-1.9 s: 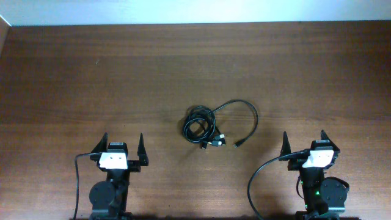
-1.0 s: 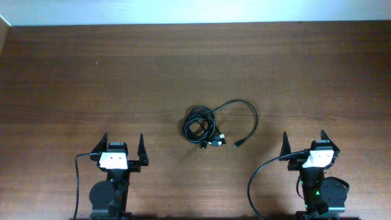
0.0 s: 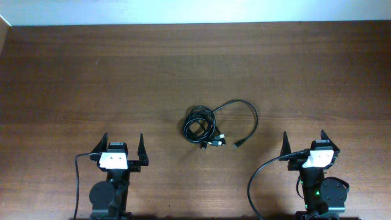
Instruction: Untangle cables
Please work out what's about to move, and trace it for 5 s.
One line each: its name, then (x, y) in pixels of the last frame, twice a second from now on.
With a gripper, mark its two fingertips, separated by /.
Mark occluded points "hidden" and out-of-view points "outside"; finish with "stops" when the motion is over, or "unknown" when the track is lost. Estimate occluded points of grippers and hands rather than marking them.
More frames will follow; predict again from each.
thin black cable: (221, 122) (221, 122) (221, 122) (221, 122) (221, 122) (221, 122) (221, 122) (221, 122) (220, 122) (226, 119) (234, 131)
thick black cable: (201, 126) (201, 126) (201, 126) (201, 126) (201, 126) (201, 126) (201, 126) (201, 126) (199, 125) (209, 116) (223, 123)
thick black cable: (202, 128) (202, 128) (202, 128) (202, 128) (202, 128) (202, 128) (202, 128) (202, 128) (201, 127) (210, 118) (223, 125)
robot's left gripper: (108, 134)/(141, 134) (114, 137)/(147, 140) (117, 128)/(150, 136) (125, 122)/(156, 132) (159, 125)/(183, 137) (169, 122)/(195, 131) (175, 125)/(200, 133) (178, 123)/(191, 126) (183, 121)/(189, 123) (193, 115)/(194, 115) (206, 109)/(206, 110)

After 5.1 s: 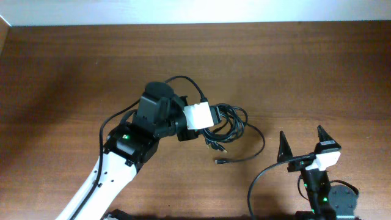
thin black cable: (236, 134) (248, 167) (248, 186) (253, 189) (257, 191) (265, 182) (267, 176) (267, 172) (269, 157) (271, 161) (268, 165)
thick black cable: (226, 125) (238, 156) (241, 172) (249, 176) (253, 178) (259, 168) (261, 158) (263, 153) (268, 138) stops
thick black cable: (226, 127) (238, 157) (242, 173) (250, 177) (254, 180) (260, 169) (261, 161) (262, 156) (267, 142) stops
robot's left gripper: (211, 110)/(211, 112) (231, 133)/(231, 134) (237, 152)/(236, 153) (247, 153)/(246, 154) (257, 153)/(256, 154) (253, 145)/(253, 146) (245, 150)/(245, 150) (242, 158)/(242, 158) (236, 141)/(236, 141) (248, 132)/(248, 132) (244, 148)/(244, 148)
robot's right gripper: (282, 132)/(316, 127) (270, 165)/(299, 143) (263, 153)/(276, 146) (262, 164)/(271, 157) (265, 165)/(267, 163) (269, 150)/(269, 150) (271, 136)/(271, 136) (278, 126)/(278, 126) (294, 116)/(294, 116) (272, 132)/(272, 132) (279, 119)/(279, 119)

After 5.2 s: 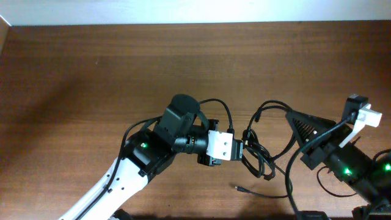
thin black cable: (265, 165) (268, 159) (264, 160) (255, 158) (255, 137) (251, 123) (245, 123) (239, 123) (241, 127) (248, 134) (247, 137)
thick black cable: (267, 137) (276, 139) (271, 150) (259, 153) (255, 130) (248, 112) (243, 106) (238, 100) (232, 98) (224, 109) (218, 122)
thick black cable: (265, 141) (272, 143) (268, 153) (260, 155) (256, 133) (248, 116) (242, 110) (235, 104) (231, 104) (222, 114) (213, 123)
robot's left gripper: (243, 146)/(243, 146) (241, 142)/(241, 142) (243, 138)/(243, 138) (245, 135)/(245, 135) (234, 93)/(234, 93) (221, 85)/(221, 85) (217, 74)/(217, 74) (217, 72)/(217, 72) (217, 71)/(217, 71) (181, 76)/(204, 87) (183, 128)/(208, 144)
robot's right gripper: (289, 112)/(289, 112) (308, 118)/(308, 118) (316, 132)/(321, 135) (294, 134)/(314, 138) (291, 137)/(311, 139) (280, 125)/(296, 128) (271, 121)/(281, 123) (270, 122)/(277, 123) (268, 121)/(269, 121) stops

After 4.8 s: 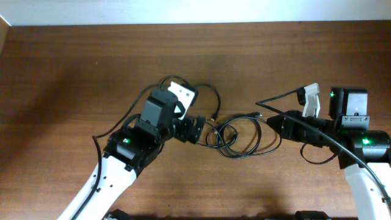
thin black cable: (247, 137) (247, 137) (247, 137) (247, 137) (249, 134) (252, 123) (264, 132) (269, 143) (267, 150) (265, 148) (254, 165)
thick black cable: (218, 122) (218, 122) (218, 122) (218, 122) (220, 121) (223, 115) (236, 123) (237, 129) (235, 132) (238, 130) (229, 135)
thick black cable: (213, 123) (213, 123) (213, 123) (213, 123) (215, 122) (222, 117) (242, 130) (244, 143) (240, 148) (237, 147) (230, 160)
robot's left gripper: (175, 100)/(204, 114) (190, 137)/(214, 151) (214, 136)/(219, 165) (217, 136)/(220, 162) (223, 141)/(223, 141) (240, 129)/(240, 130) (256, 134)/(256, 135) (259, 151)/(259, 151) (216, 145)/(216, 145) (165, 116)/(191, 135) (207, 118)/(229, 143)
robot's right gripper: (268, 121)/(268, 121) (268, 121)/(269, 121) (284, 117)/(287, 118) (284, 117)/(287, 118) (284, 119)/(286, 120) (265, 128)/(270, 126) (263, 132)/(269, 127) (268, 127)/(268, 127) (274, 126)/(274, 126) (275, 126)/(275, 126) (272, 108)/(289, 106)

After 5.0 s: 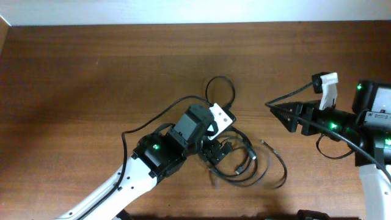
thin black cable: (254, 165) (252, 167) (252, 167) (252, 167) (252, 167) (252, 166) (254, 163) (294, 115) (334, 66) (374, 44) (388, 46)
thick black cable: (229, 135) (227, 139) (227, 139) (227, 139) (227, 139) (227, 139) (221, 141) (223, 145) (224, 149) stops
robot's left gripper: (207, 118)/(229, 143) (205, 117)/(228, 142) (165, 97)/(190, 113) stops
robot's right gripper: (272, 108)/(289, 106) (277, 127)/(297, 128) (270, 129)/(290, 129) (229, 153)/(246, 151) (227, 167)/(243, 165) (222, 161)/(238, 159) (240, 163)/(240, 163) (255, 72)/(255, 72) (349, 45)/(350, 45) outside outside

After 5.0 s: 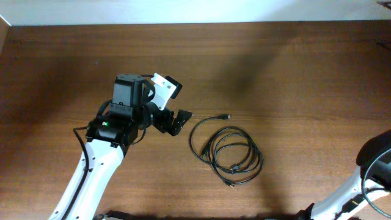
thin black cable: (388, 46) (377, 75) stops
robot's right gripper: outside (389, 66)/outside (329, 82)/(348, 98) (325, 93)/(358, 103) (264, 155)/(291, 160) (242, 164)/(265, 166) (236, 166)/(255, 171) (242, 166)/(253, 172) (246, 166)/(253, 170) (252, 168)/(261, 172) (251, 165)/(259, 169)

